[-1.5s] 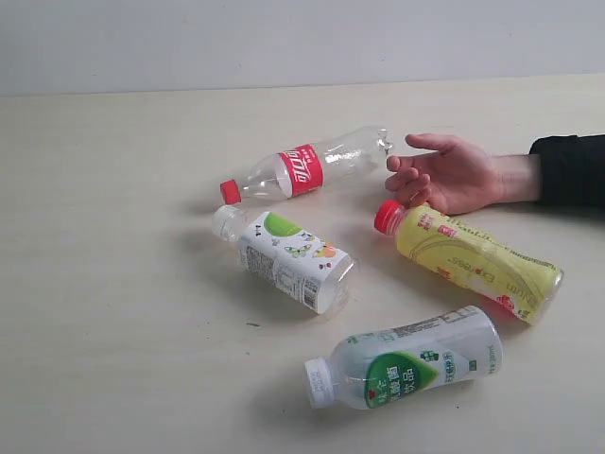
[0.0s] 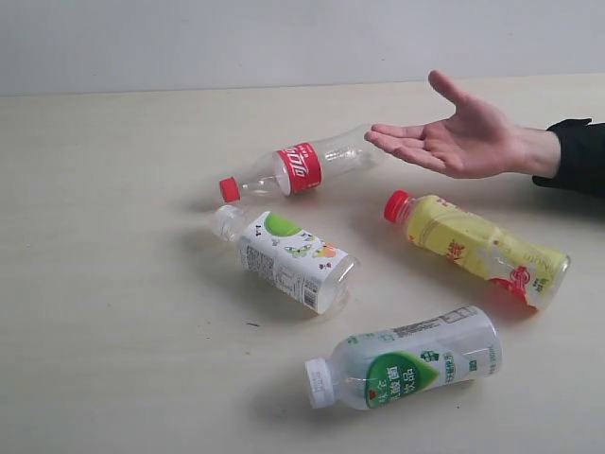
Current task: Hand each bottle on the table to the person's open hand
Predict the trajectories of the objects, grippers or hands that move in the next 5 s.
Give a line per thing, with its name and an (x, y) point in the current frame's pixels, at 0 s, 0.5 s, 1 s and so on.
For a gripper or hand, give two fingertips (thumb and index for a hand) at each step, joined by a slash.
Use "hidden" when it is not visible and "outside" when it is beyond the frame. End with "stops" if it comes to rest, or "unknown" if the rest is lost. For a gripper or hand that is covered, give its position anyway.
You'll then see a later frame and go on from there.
white bottle with green label: (406, 359) (406, 359) (406, 359) (406, 359) (406, 359) (406, 359) (402, 360) (456, 371) (518, 83) (494, 97) (471, 112)
person's hand: (432, 74)/(372, 127) (432, 72)/(372, 123) (432, 70)/(372, 119) (432, 70)/(372, 117) (432, 71)/(373, 118) (432, 72)/(374, 120) (432, 73)/(374, 120) (433, 73)/(375, 121) (433, 76)/(375, 125) (435, 78)/(377, 120) (437, 80)/(379, 114)
robot's right gripper: outside outside (485, 285)/(483, 229) (480, 399)/(442, 311) (435, 388)/(402, 298) (423, 408)/(396, 325) (415, 401)/(398, 339) (469, 415)/(444, 348) (485, 121)/(532, 80) (433, 126)/(482, 114) (435, 124)/(483, 120)

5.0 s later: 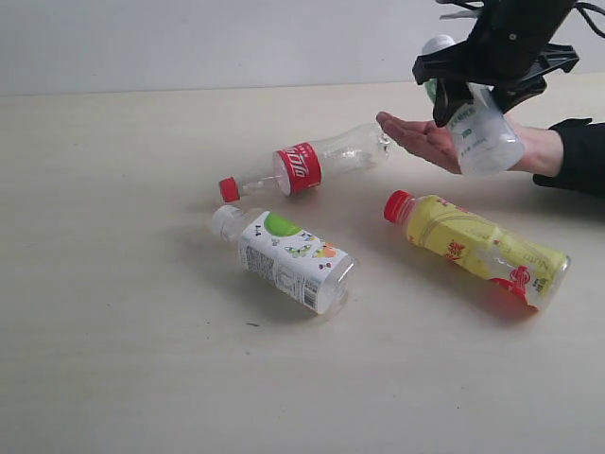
white bottle with green label: (471, 112) (466, 117) (461, 123) hidden hidden hidden hidden hidden hidden hidden hidden
person's hand: (437, 80)/(379, 114) (440, 76)/(389, 103) (444, 72)/(400, 91) outside outside outside outside outside (570, 2)/(515, 6) (466, 46)/(414, 74) (428, 83)/(372, 119)
robot's right gripper: (435, 124)/(483, 120) (430, 139)/(477, 135) (424, 134)/(479, 130) (433, 86)/(505, 78) (498, 43)/(509, 41) (475, 34)/(476, 34) (488, 93)/(489, 93) (493, 83)/(493, 83) (505, 82)/(506, 82) (487, 83)/(488, 83) (489, 53)/(494, 52)

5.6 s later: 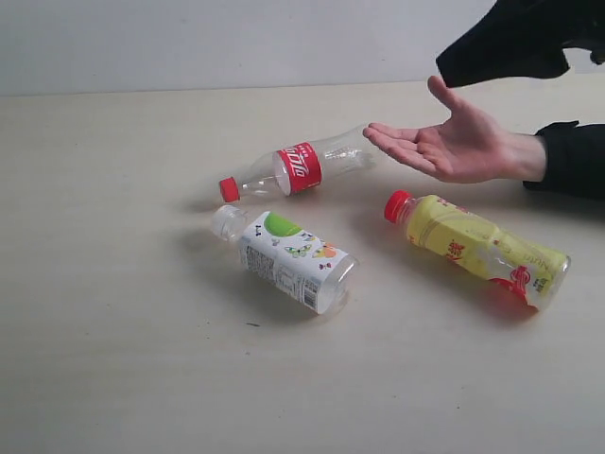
yellow bottle with red cap: (479, 249) (479, 249) (479, 249) (479, 249) (479, 249) (479, 249) (479, 249) (479, 249) (479, 250) (476, 253) (495, 222)
person's hand: (432, 79)/(369, 125) (447, 80)/(372, 120) (450, 84)/(378, 120) (446, 86)/(380, 120) (443, 84)/(380, 119) (439, 83)/(379, 117) (434, 82)/(377, 116) (432, 81)/(376, 114) (431, 84)/(376, 117) stops
robot's right gripper: (438, 74)/(474, 55) (422, 104)/(468, 79) (345, 196)/(394, 153) (304, 244)/(338, 189) (423, 235)/(457, 182) (464, 273)/(495, 217) (477, 270)/(514, 212) (458, 282)/(497, 223) (455, 290)/(493, 232) (462, 281)/(488, 239) (465, 277)/(492, 234)

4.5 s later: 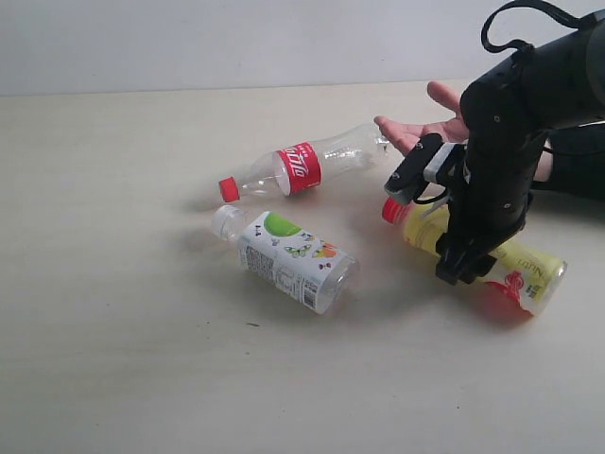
yellow bottle with red cap: (476, 253) (495, 222) (514, 149) (509, 88) (476, 122) (464, 132) (458, 134) (446, 138) (499, 96) (589, 53) hidden
person's hand: (430, 85)/(377, 118) (430, 86)/(377, 119) (430, 87)/(377, 120) (435, 89)/(379, 122) (446, 88)/(387, 117) (452, 82)/(395, 108) (452, 79)/(391, 110) (452, 74)/(384, 116) (504, 43)/(428, 73) (581, 2)/(526, 24) outside
robot's right gripper: (462, 281)/(488, 239) (465, 277)/(492, 234) (496, 159)/(550, 117) (454, 107)/(517, 91) (435, 143)/(489, 128) (427, 150)/(480, 135) (411, 150)/(490, 127) (440, 75)/(536, 50) (414, 66)/(463, 62) (427, 57)/(427, 57) (484, 148)/(485, 148)

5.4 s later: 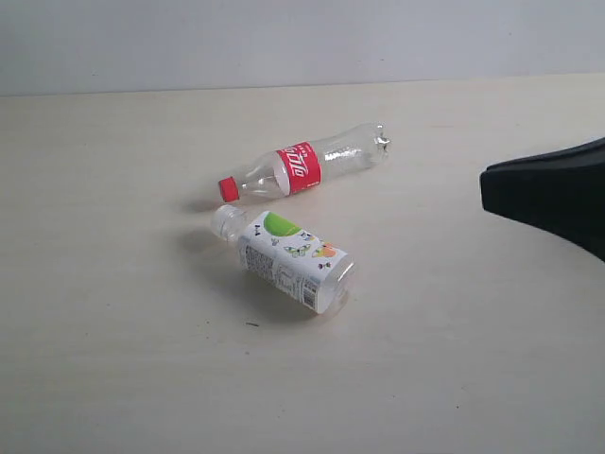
robot's right gripper: (479, 188)/(480, 188) (493, 204)/(493, 204) (500, 169)/(500, 168) (501, 168)/(501, 168) (500, 173)/(500, 173) (500, 173)/(500, 173) (506, 157)/(508, 155) (397, 101)/(439, 85) (382, 124)/(428, 97) (312, 202)/(344, 153) (292, 250)/(323, 201)

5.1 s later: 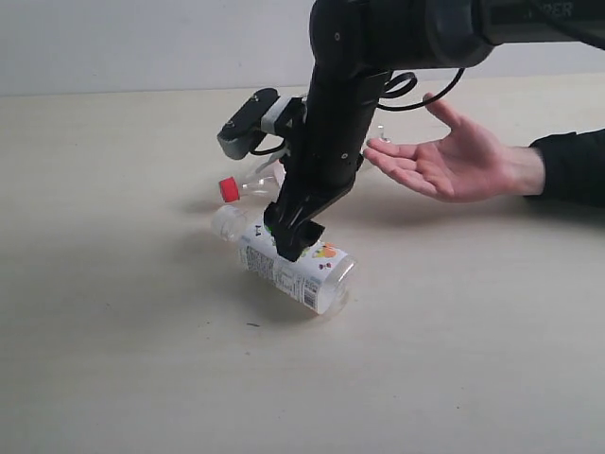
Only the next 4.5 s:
clear bottle with butterfly label: (287, 258) (287, 258) (289, 258) (314, 227) (370, 152) (422, 116) (468, 137) (461, 156) (459, 144) (457, 133)
person's hand: (426, 96)/(368, 142) (426, 97)/(368, 143) (425, 98)/(369, 144) (426, 98)/(369, 145) (427, 98)/(369, 144) (432, 97)/(371, 140) (442, 93)/(376, 130) (450, 76)/(399, 112) (459, 72)/(405, 100) (469, 69)/(411, 88)
robot's right gripper: (288, 256)/(320, 204) (276, 284)/(314, 224) (284, 281)/(310, 240) (294, 287)/(317, 252) (292, 199)/(326, 164) (413, 108)/(463, 99) (434, 143)/(485, 140) (430, 163)/(479, 160) (417, 163)/(498, 156) (443, 112)/(532, 98)

